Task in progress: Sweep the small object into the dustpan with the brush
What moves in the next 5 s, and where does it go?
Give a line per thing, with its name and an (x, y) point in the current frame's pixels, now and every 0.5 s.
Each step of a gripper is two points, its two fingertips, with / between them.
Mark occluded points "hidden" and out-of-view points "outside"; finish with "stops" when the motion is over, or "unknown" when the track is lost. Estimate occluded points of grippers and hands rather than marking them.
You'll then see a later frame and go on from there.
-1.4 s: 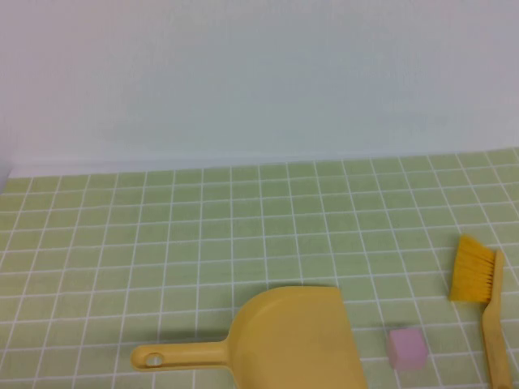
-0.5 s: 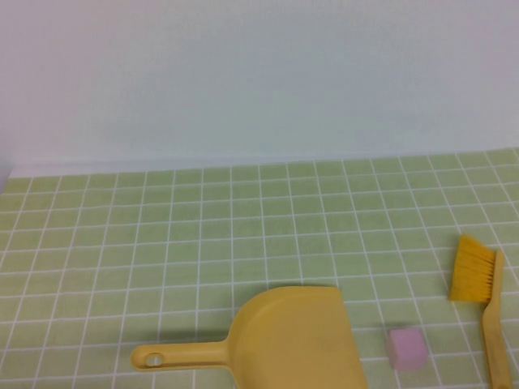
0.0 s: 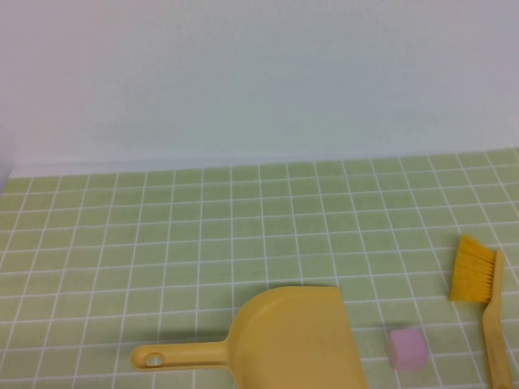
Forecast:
yellow brush: (485, 301) (485, 301) (485, 301) (485, 301) (485, 301) (485, 301) (485, 302) (485, 303) (485, 302) (467, 272) (387, 149)
robot's left gripper: outside outside outside outside outside outside outside outside outside (28, 292)/(28, 292) (102, 251)/(113, 240)
robot's right gripper: outside outside outside outside outside outside outside (491, 369)/outside (492, 382)/outside (517, 354)/outside (415, 237)/(430, 232)

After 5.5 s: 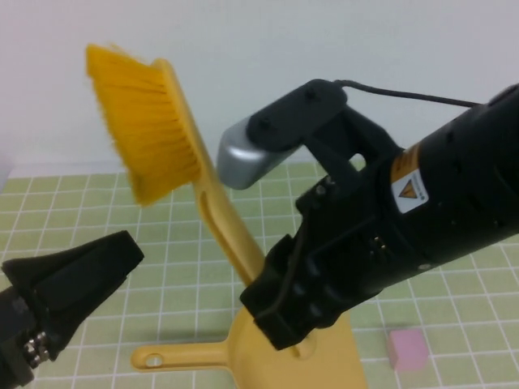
yellow brush: (190, 177) (121, 237) (93, 253) (81, 247) (99, 251) (119, 268) (127, 268) (128, 265) (146, 241) (240, 161) (374, 190)
robot's left gripper: (128, 266)/(140, 243) (134, 260)/(146, 240) (133, 256)/(141, 243) (138, 250)/(138, 250) (141, 254)/(141, 254) (159, 278)/(159, 278) (176, 288)/(176, 288) (165, 262)/(165, 262) (160, 248)/(159, 243) (93, 233)/(128, 244) (92, 270)/(124, 288)
robot's right gripper: (257, 295)/(272, 279) (213, 360)/(227, 341) (185, 375)/(201, 355) (173, 360)/(187, 339) (161, 374)/(199, 328) (264, 336)/(287, 300) outside outside outside (289, 243)/(295, 237) (439, 268)/(449, 260)

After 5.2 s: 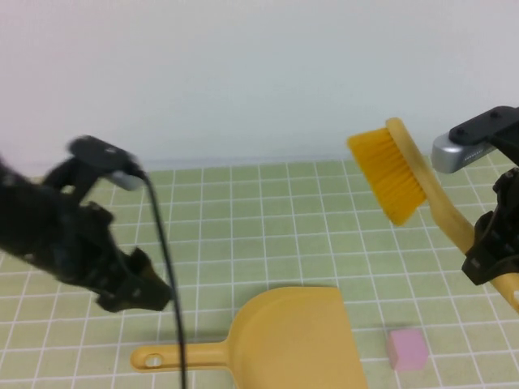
yellow brush: (427, 201) (435, 224) (450, 279) (469, 290) (471, 323) (451, 339) (421, 326) (403, 319) (402, 321) (409, 325) (410, 326)
yellow dustpan: (280, 350) (280, 350) (280, 350) (287, 336) (295, 330) (288, 340) (288, 340) (290, 339) (292, 335) stops
pink cube: (408, 349) (408, 349) (408, 349) (408, 349) (408, 349) (388, 356) (338, 372) (309, 380) (311, 375) stops
robot's left gripper: (134, 274)/(169, 301) (162, 311)/(175, 360) (170, 337)/(178, 376) (181, 365)/(181, 365) (198, 343)/(198, 343) (184, 359)/(184, 359) (188, 359)/(188, 359) (186, 333)/(192, 365) (181, 312)/(189, 350) (176, 289)/(176, 289) (158, 246)/(158, 246)
robot's right gripper: (472, 273)/(484, 265) (483, 287)/(495, 279) (495, 353)/(508, 346) outside outside outside outside (432, 385)/(446, 381) outside outside outside/(474, 385)

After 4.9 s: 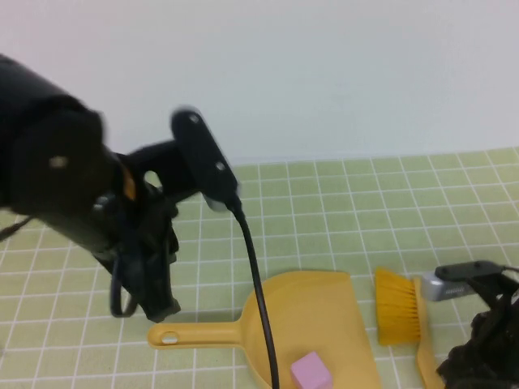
robot's left gripper: (161, 253)/(161, 253) (100, 252)/(100, 252) (52, 332)/(52, 332) (23, 368)/(23, 368) (26, 371)/(26, 371) (26, 371)/(26, 371) (24, 377)/(24, 377) stops
robot's right gripper: outside (507, 295)/(517, 289) outside outside outside outside outside outside stops

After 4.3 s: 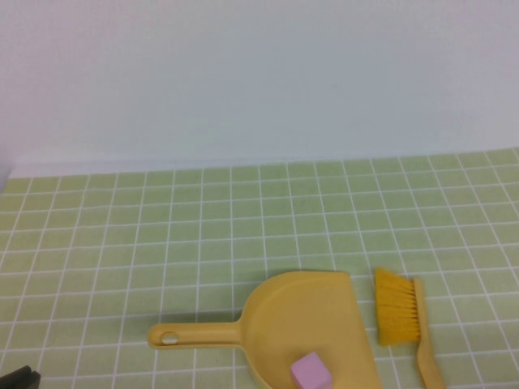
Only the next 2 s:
robot's left gripper: (24, 377)/(24, 377) (24, 377)/(24, 377) outside outside outside

